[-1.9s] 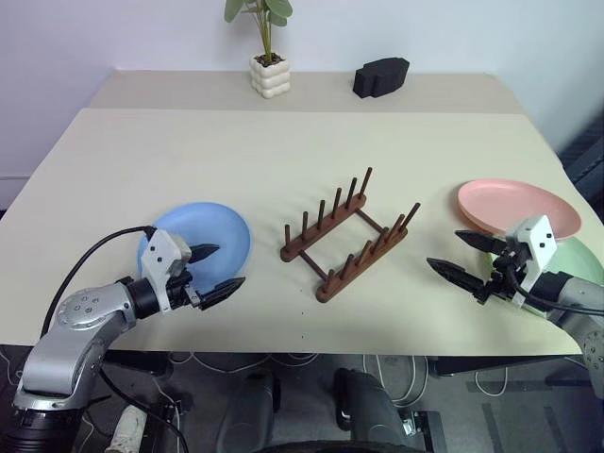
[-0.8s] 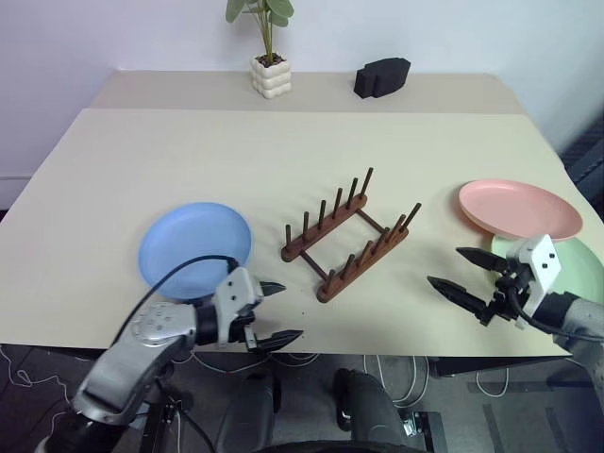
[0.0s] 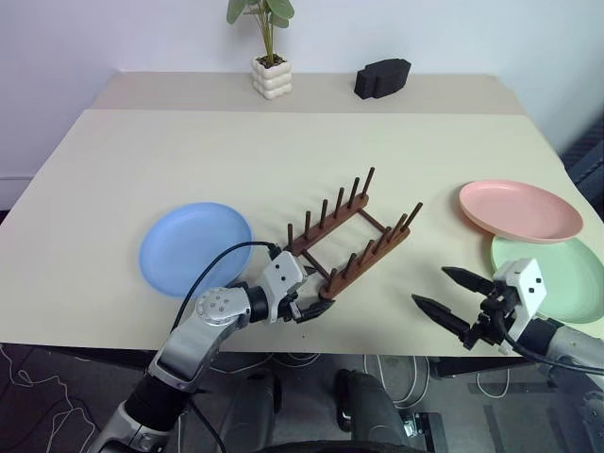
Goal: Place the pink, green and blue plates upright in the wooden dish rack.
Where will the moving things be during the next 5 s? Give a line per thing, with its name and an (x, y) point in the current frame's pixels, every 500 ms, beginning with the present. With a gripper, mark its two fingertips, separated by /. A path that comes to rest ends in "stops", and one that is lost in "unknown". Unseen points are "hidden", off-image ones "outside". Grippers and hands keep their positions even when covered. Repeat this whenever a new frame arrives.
wooden dish rack: (350, 238) (354, 220) (375, 225) (383, 232) (384, 234) (384, 234) (382, 232) (376, 215) (376, 207) stops
left gripper: (318, 270)/(335, 301) (318, 260)/(326, 272) (322, 249)/(326, 264) (327, 243)/(327, 275) (317, 244)/(317, 261) (316, 274)/(317, 280) (334, 272)/(334, 277) (331, 250)/(334, 255) (326, 242)/(328, 246) (334, 247)/(336, 251) (359, 266)/(359, 270)
right gripper: (441, 268)/(412, 294) (427, 266)/(397, 293) (414, 280)/(386, 305) (414, 281)/(384, 306) (420, 285)/(410, 295) (434, 298)/(431, 302) (426, 278)/(424, 281) (416, 254)/(414, 257) (420, 249)/(418, 253) (491, 230)/(472, 252) (522, 217)/(494, 250)

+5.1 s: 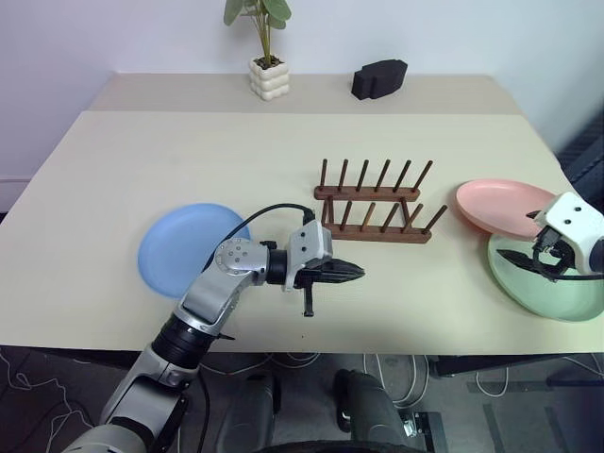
pink plate: (519, 210) (533, 209) (529, 198) (508, 150) (475, 119) (458, 131) (457, 146) (441, 176) stops
green plate: (550, 274) (553, 267) (552, 271) (552, 271) (552, 271) (552, 271) (552, 271) (552, 271) (552, 271) (552, 271) (557, 261)
left gripper: (364, 270)/(364, 275) (364, 270)/(364, 275) (367, 270)/(367, 275) (368, 260)/(368, 264) (370, 252)/(370, 256) (367, 242)/(368, 245) (364, 241)/(365, 244) (364, 241)/(365, 244) (359, 238)/(360, 242) (361, 259)/(361, 263) (363, 259)/(363, 264)
right gripper: (526, 215)/(496, 250) (522, 229)/(513, 237) (514, 225)/(507, 231) (502, 173)/(496, 177) (486, 130)/(480, 133) (473, 133)/(467, 135) (470, 143)/(464, 144) (469, 154)/(459, 153) (556, 160)/(516, 170) (525, 273)/(486, 293) (521, 261)/(504, 270)

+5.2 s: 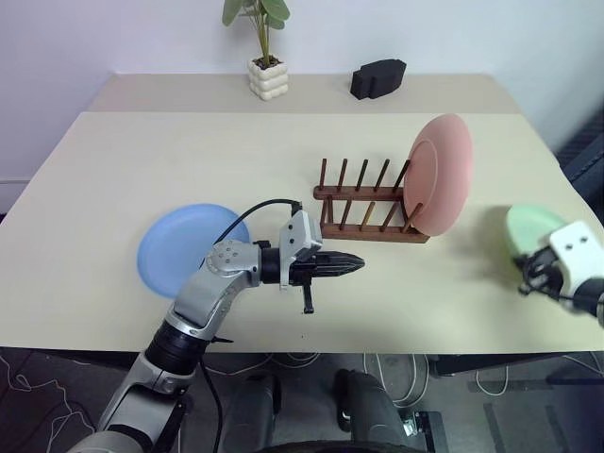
green plate: (559, 256) (491, 78) (426, 72) (400, 126) (395, 152) (390, 169) stops
blue plate: (194, 250) (194, 250) (194, 250) (194, 250) (194, 250) (194, 250) (194, 250) (194, 250) (194, 250) (194, 249) (203, 143)
left gripper: (364, 260)/(364, 264) (357, 252)/(357, 256) (348, 248)/(348, 251) (343, 246)/(343, 250) (343, 246)/(343, 250) (344, 246)/(344, 251) (344, 246)/(344, 250) (240, 192)/(264, 209) (158, 217)/(183, 221) (150, 239)/(160, 235) (146, 128)/(150, 124)
right gripper: (520, 255)/(512, 260) (488, 92)/(466, 99) (441, 71)/(423, 74) (415, 111)/(406, 110) (410, 130)/(402, 129) (411, 131)/(401, 129) (436, 111)/(416, 109) (387, 148)/(365, 180) (347, 173)/(328, 221) (342, 175)/(325, 222) (337, 157)/(320, 206)

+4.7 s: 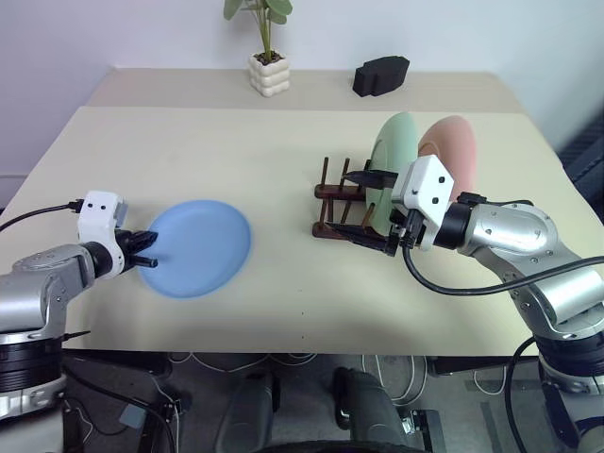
green plate: (389, 174) (389, 174) (389, 174) (389, 174) (389, 174) (389, 174) (389, 174) (389, 174) (389, 174) (389, 174) (403, 177)
blue plate: (193, 248) (208, 91) (263, 88) (294, 87) (293, 81) (298, 64) (308, 71) (327, 123) (331, 146) (334, 168) (331, 170)
left gripper: (154, 238)/(159, 233) (142, 73)/(146, 69) (199, 56)/(205, 53) (216, 46)/(228, 43) (132, 33)/(173, 30) (118, 99)/(167, 107) (228, 201)/(258, 228) (262, 222)/(288, 256) (268, 226)/(292, 260) (273, 229)/(296, 265) (273, 231)/(296, 267)
right gripper: (342, 176)/(325, 223) (335, 147)/(317, 197) (310, 152)/(301, 191) (293, 162)/(294, 180) (288, 157)/(290, 170) (289, 132)/(286, 140) (310, 103)/(292, 108) (336, 132)/(318, 133) (337, 138)/(323, 138) (338, 144)/(327, 143) (352, 125)/(319, 130)

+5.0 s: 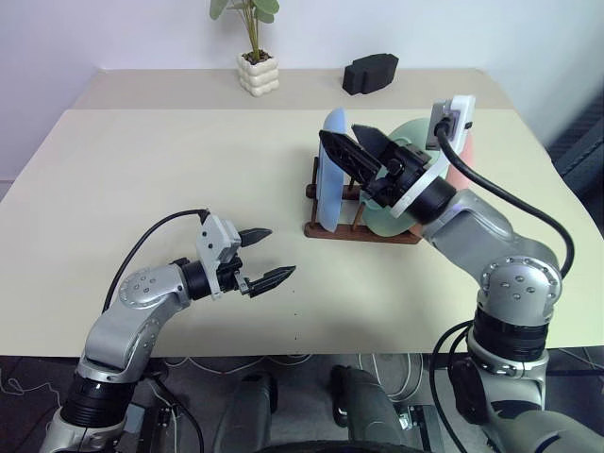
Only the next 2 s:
green plate: (403, 177) (415, 179) (412, 178) (406, 177) (400, 176)
left gripper: (273, 231)/(296, 267) (279, 236)/(303, 273) (301, 232)/(322, 272) stops
right gripper: (352, 125)/(319, 130) (460, 93)/(439, 110) (446, 209)/(442, 214) (430, 211)/(426, 216) (413, 213)/(410, 219)

